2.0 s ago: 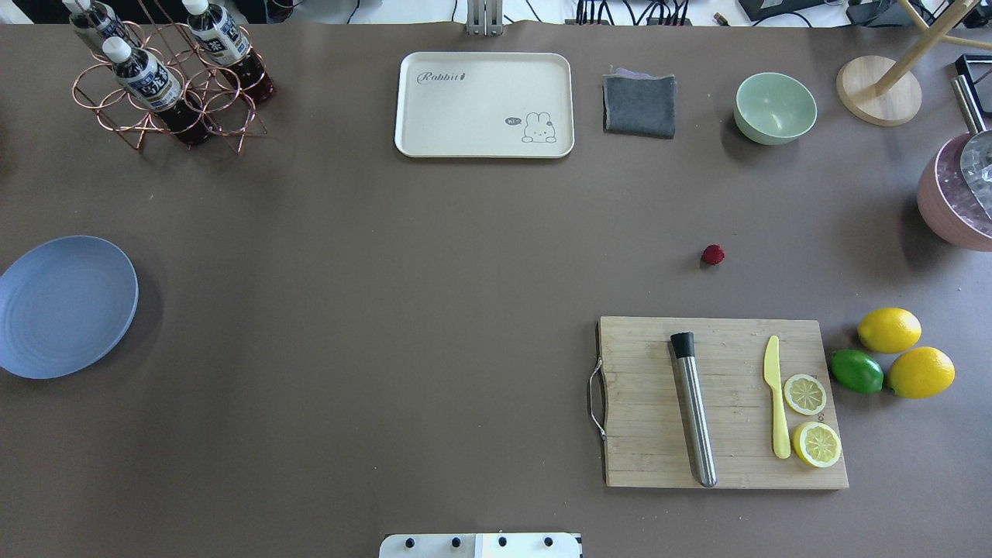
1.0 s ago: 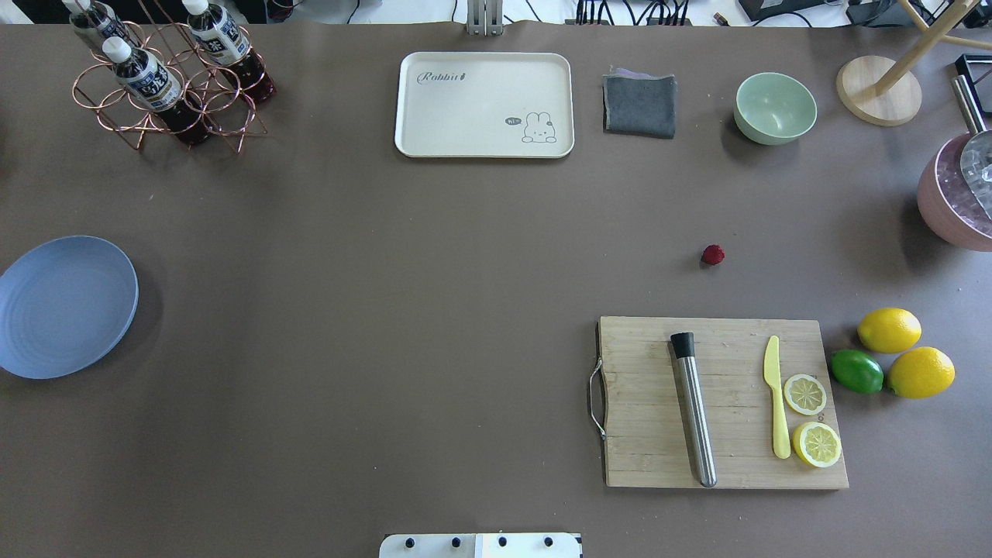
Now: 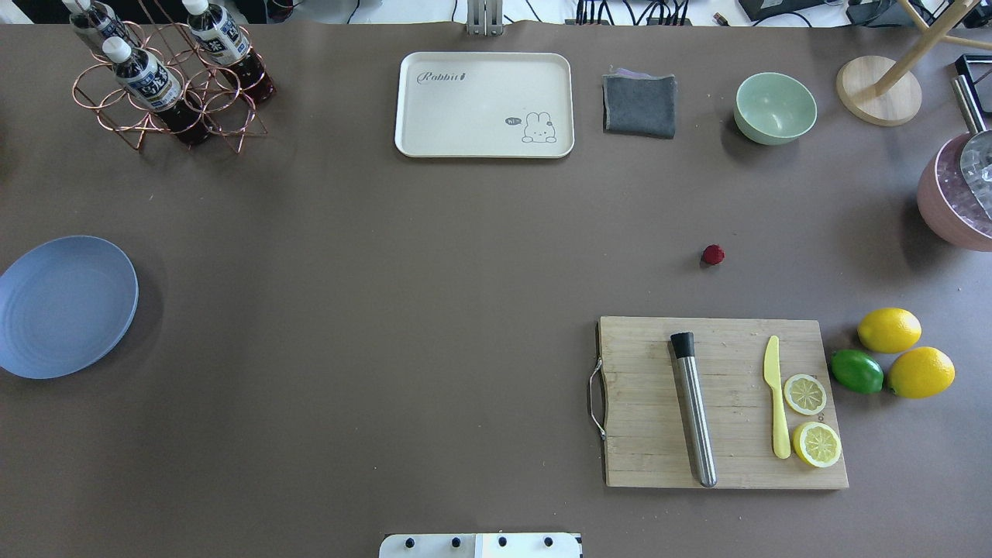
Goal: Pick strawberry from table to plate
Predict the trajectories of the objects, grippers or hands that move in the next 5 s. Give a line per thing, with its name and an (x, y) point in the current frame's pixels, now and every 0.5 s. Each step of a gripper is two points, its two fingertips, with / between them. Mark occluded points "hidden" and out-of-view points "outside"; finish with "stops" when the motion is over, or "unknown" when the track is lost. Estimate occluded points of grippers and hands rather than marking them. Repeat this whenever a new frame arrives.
blue plate: (65, 307) (65, 307) (65, 307) (65, 307) (65, 307) (65, 307) (65, 307) (65, 307) (69, 305) (107, 285) (184, 258)
robot's left gripper: outside outside outside outside outside outside/(1, 215) outside/(6, 267) outside/(0, 293) outside/(2, 294) (14, 281)/(17, 282) (107, 239)/(108, 239)

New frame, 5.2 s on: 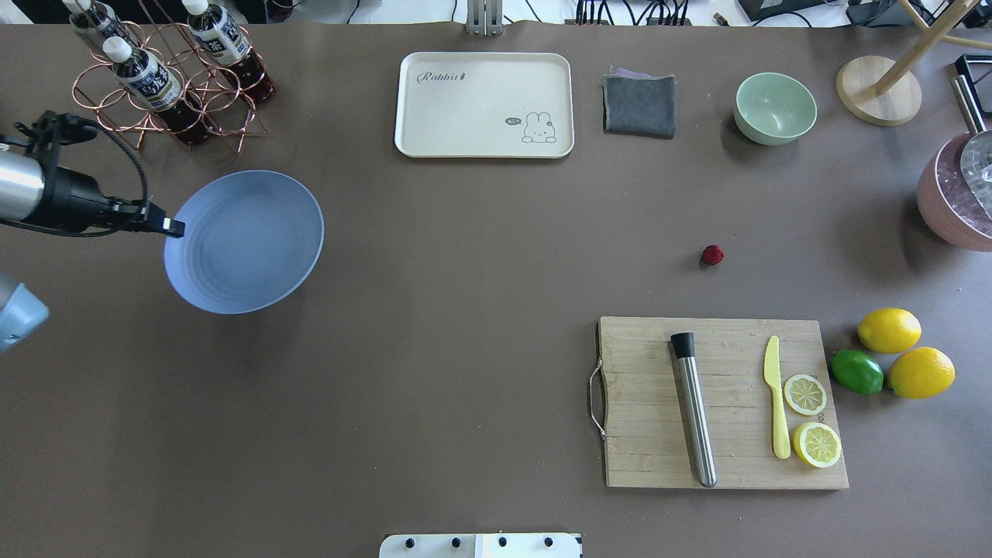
blue plate: (243, 242) (386, 247) (465, 266) (479, 267) stops
robot's left gripper: (178, 231)/(180, 231) (319, 239)/(321, 239) (396, 263)/(399, 263) (406, 263)/(409, 263) (401, 260)/(415, 259) (323, 233)/(376, 233) (129, 171)/(188, 187) outside outside stops
robot's right gripper: outside outside outside outside outside (985, 187)/outside (863, 183)/(927, 180) (763, 193)/(825, 194) (705, 211)/(759, 215) (685, 235)/(734, 240) (689, 246)/(733, 251)

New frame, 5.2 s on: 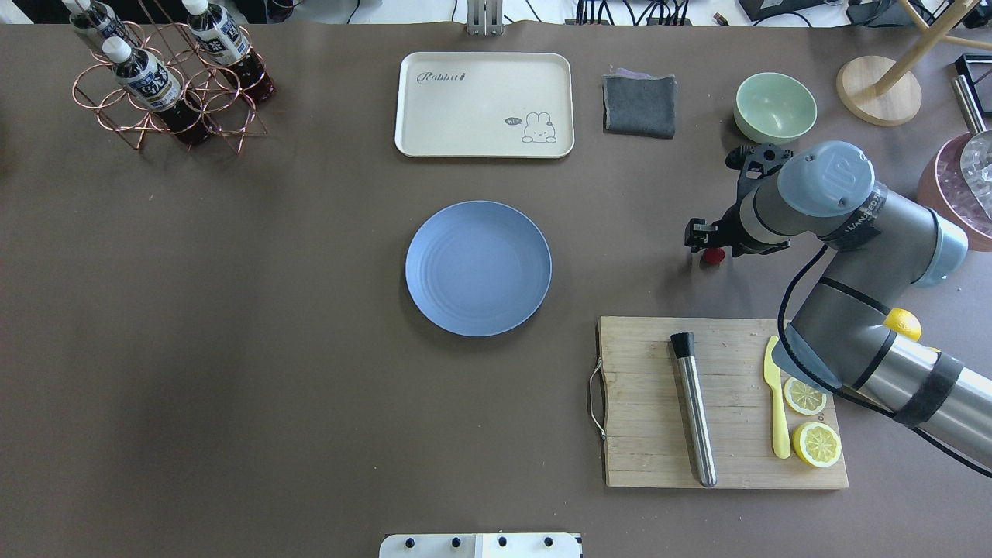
red strawberry: (713, 256) (695, 248) (631, 225) hidden hidden hidden hidden hidden hidden hidden (485, 274)
robot's right gripper: (691, 247)/(731, 251) (690, 243)/(708, 246) (619, 216)/(637, 222) (512, 226)/(530, 234) (476, 252)/(493, 261) (472, 268)/(489, 276) (472, 261)/(489, 270) (458, 240)/(509, 265) (505, 192)/(561, 217) (669, 152)/(738, 165) (838, 147)/(915, 143)

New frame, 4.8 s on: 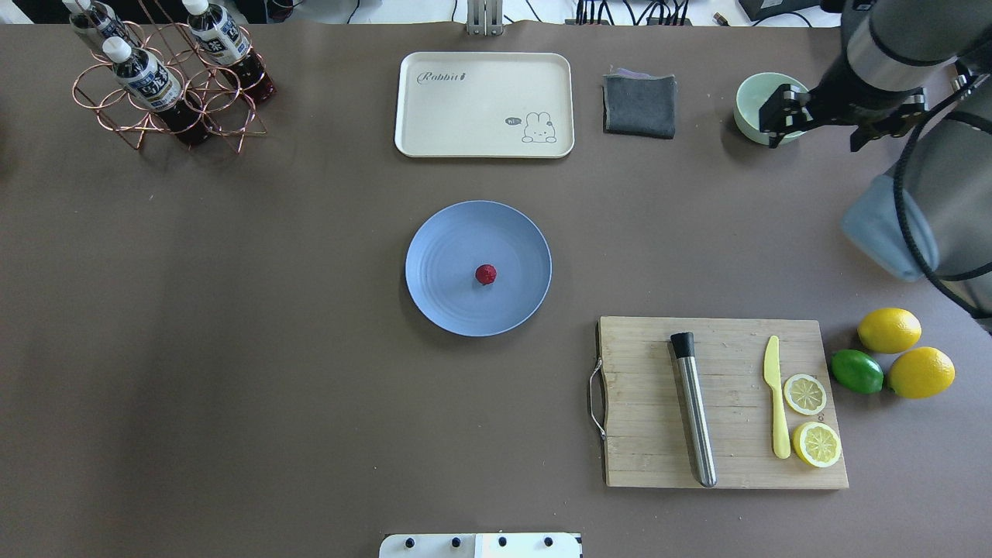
robot's right gripper: (769, 144)/(843, 147) (951, 161)/outside outside outside outside outside outside stops

